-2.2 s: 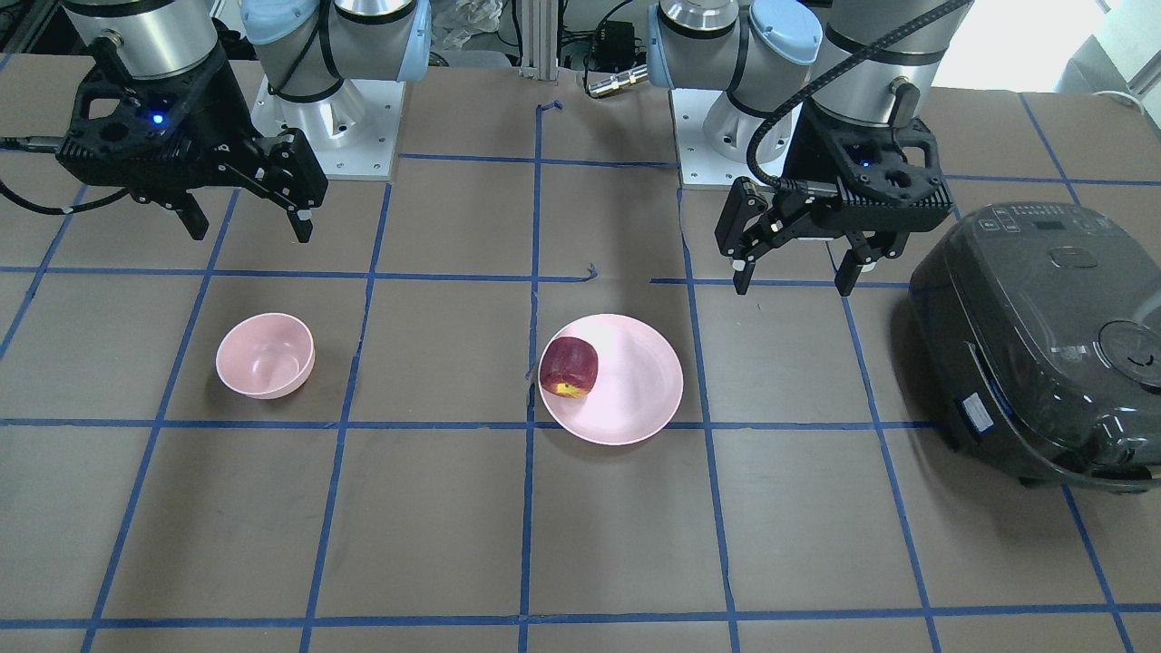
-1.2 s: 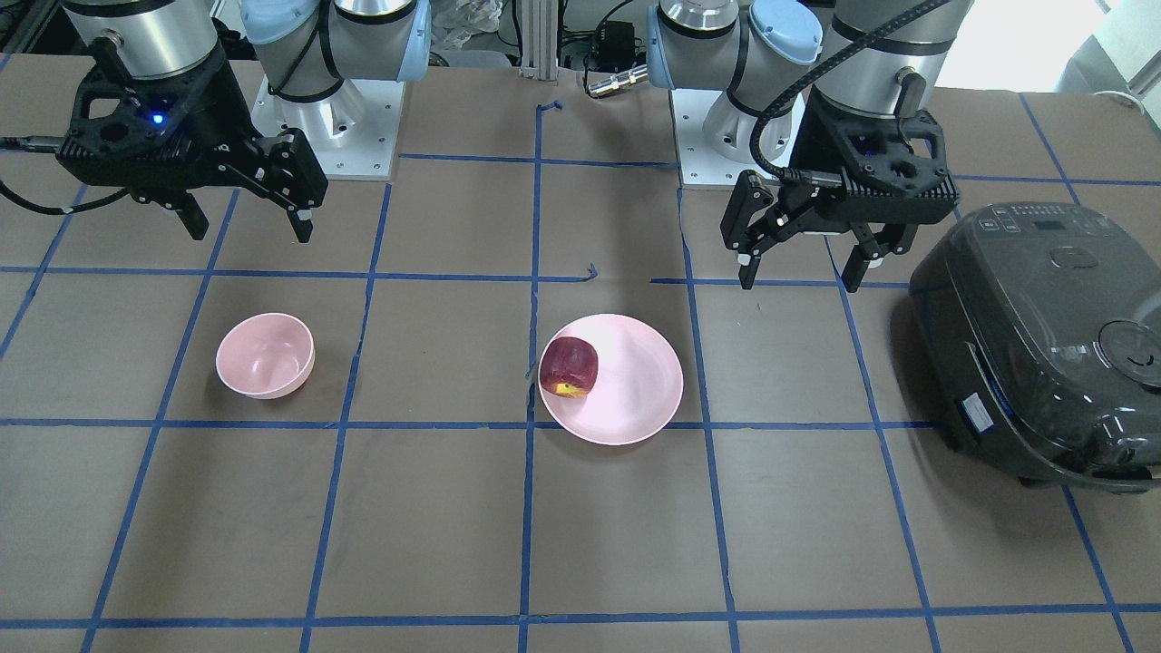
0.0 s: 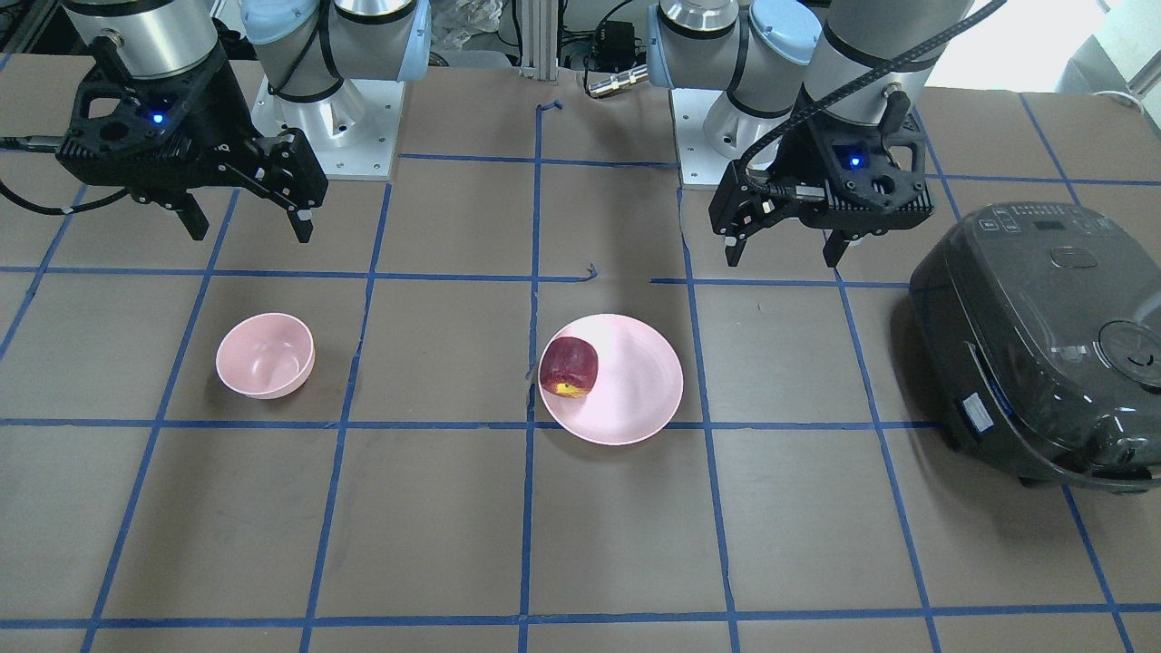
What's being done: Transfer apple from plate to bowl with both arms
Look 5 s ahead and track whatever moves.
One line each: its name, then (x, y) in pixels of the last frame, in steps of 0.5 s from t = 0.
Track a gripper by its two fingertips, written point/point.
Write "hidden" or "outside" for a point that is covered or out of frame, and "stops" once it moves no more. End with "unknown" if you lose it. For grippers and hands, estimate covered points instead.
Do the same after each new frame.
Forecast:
robot's left gripper: (822, 262)/(733, 263) (821, 264)/(733, 264) (817, 267)/(729, 266) (816, 267)/(728, 267) (817, 269)/(729, 268) (816, 271)/(728, 269) (816, 271)/(728, 270) (817, 272)/(729, 271) (816, 273)/(728, 272) (815, 273)/(727, 272) (794, 295)/(710, 293)

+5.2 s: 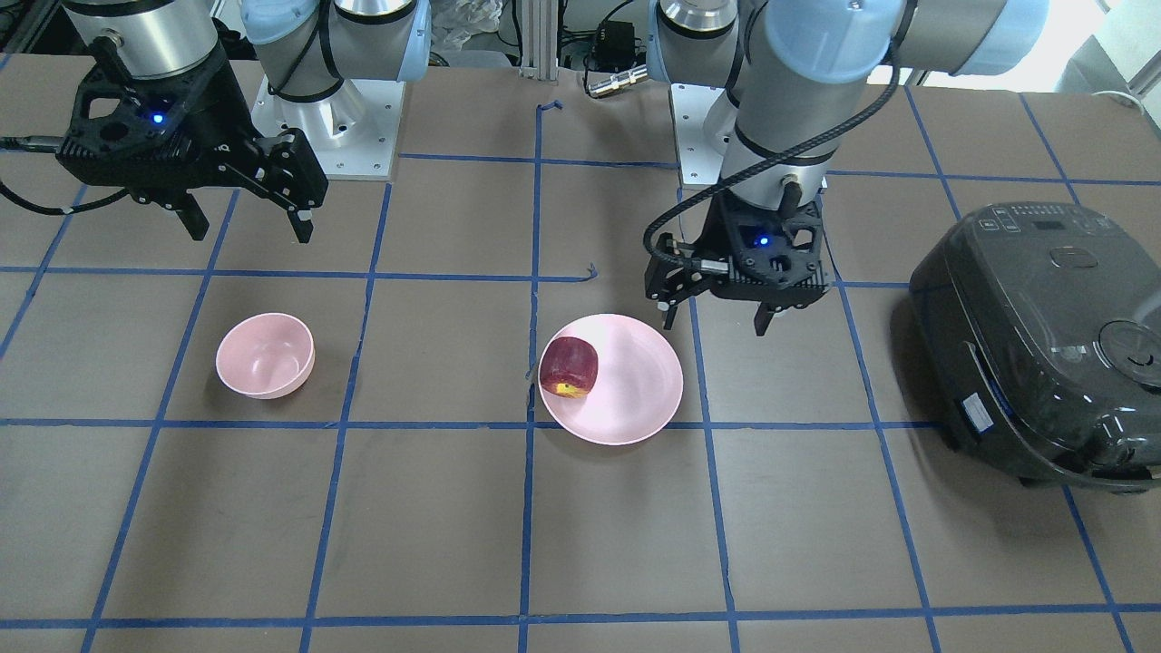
robot's left gripper: (756, 327)/(673, 323) (666, 354)/(588, 351) (634, 360)/(561, 358) (631, 365)/(561, 363) (614, 374)/(548, 373) (598, 371)/(534, 369) (598, 371)/(535, 369) (598, 373)/(536, 371) (596, 376)/(540, 374) (593, 374)/(538, 372) (603, 367)/(545, 364)
robot's right gripper: (304, 236)/(207, 234) (304, 236)/(207, 234) (304, 236)/(207, 234) (304, 236)/(207, 234) (302, 238)/(205, 236) (303, 238)/(207, 235) (305, 239)/(209, 236) (304, 245)/(208, 243) (305, 250)/(210, 247) (341, 315)/(262, 313) (366, 352)/(303, 351)

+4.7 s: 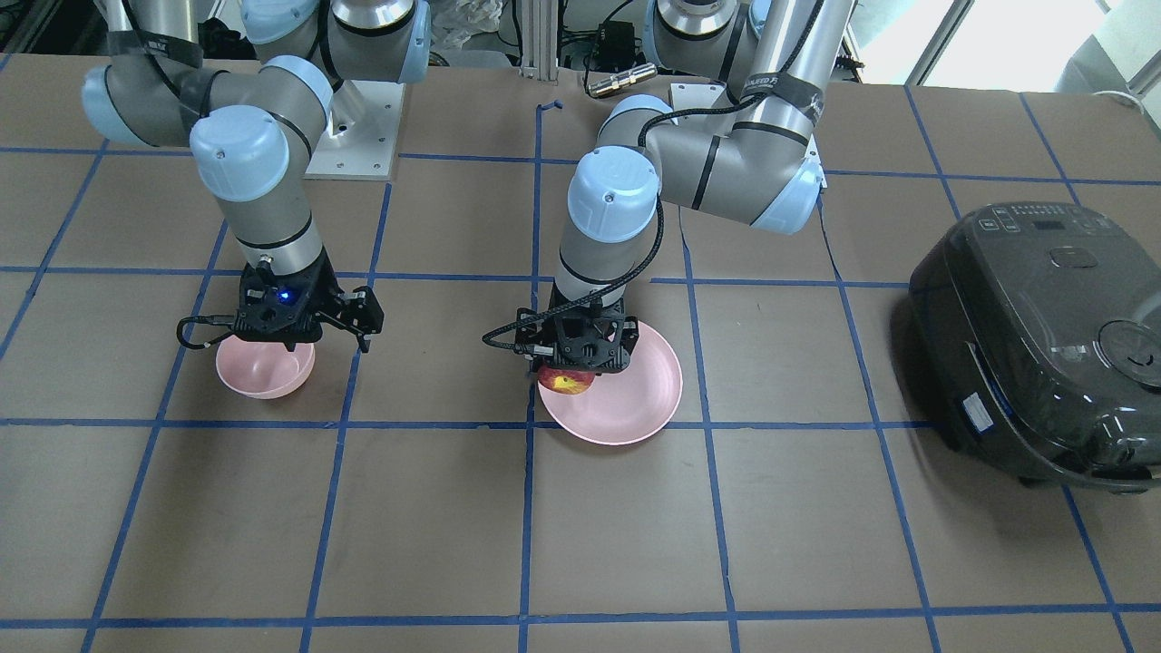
red apple: (568, 366) (581, 363) (594, 360) (607, 356) (617, 348) (628, 341) (633, 337) (633, 337) (626, 339) (609, 339) (548, 337)
small pink bowl: (265, 355) (264, 355) (262, 354) (274, 353) (325, 352) (377, 351) (407, 352) (417, 356) stops
robot's left gripper: (594, 371)/(538, 368) (610, 363)/(551, 360) (622, 359)/(561, 354) (639, 356)/(577, 351) (660, 346)/(596, 342) (664, 340)/(600, 337) (663, 339)/(599, 336) (663, 339)/(600, 335) (664, 340)/(599, 338) (623, 339)/(561, 342) (551, 339)/(487, 347)
robot's right gripper: (356, 335)/(284, 333) (366, 353)/(307, 352) (339, 354)/(322, 354) (317, 361)/(310, 360) (335, 361)/(329, 361) (422, 357)/(415, 357) (462, 352)/(456, 352) (483, 357)/(443, 357) (448, 363)/(372, 359) (327, 305)/(236, 294) (280, 263)/(185, 250)

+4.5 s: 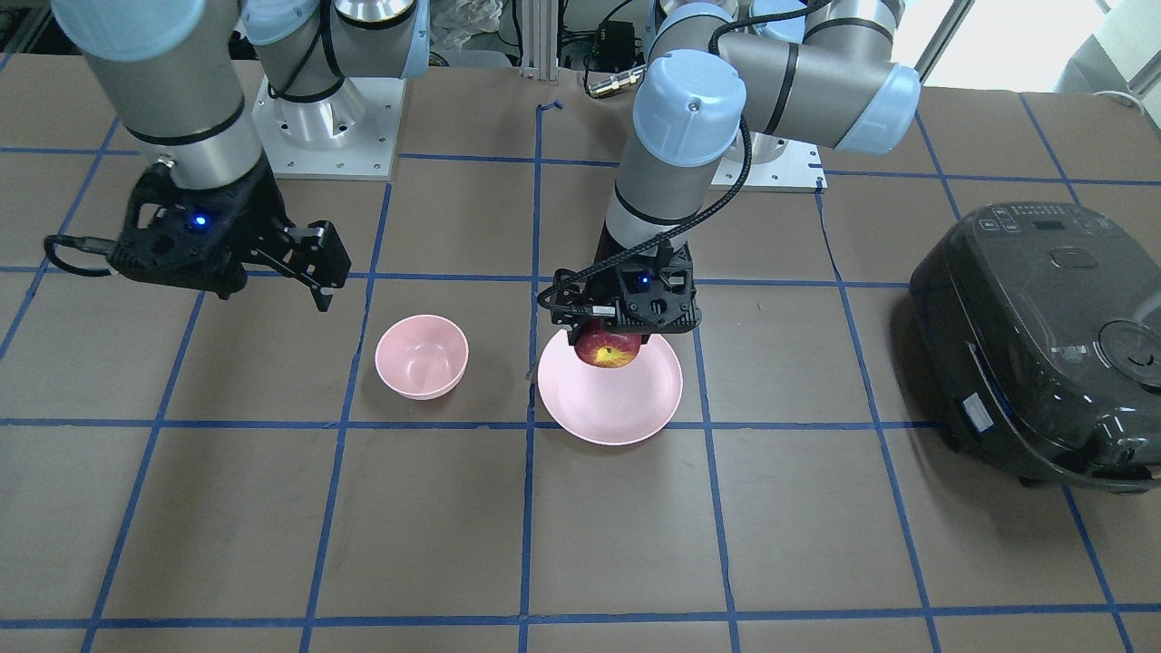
red apple: (608, 339) (542, 336) (478, 334) (444, 337) (433, 344) (424, 351) (423, 362) stops
robot's left gripper: (619, 339)/(556, 343) (543, 338)/(479, 346) (497, 329)/(435, 338) (473, 336)/(412, 345) (458, 342)/(399, 350) (453, 347)/(394, 355) (446, 343)/(378, 347) (456, 339)/(385, 340) (531, 324)/(459, 320) (664, 293)/(586, 289) (792, 267)/(707, 267)
robot's right gripper: (319, 300)/(229, 289) (279, 260)/(184, 247) (283, 251)/(188, 238) stops

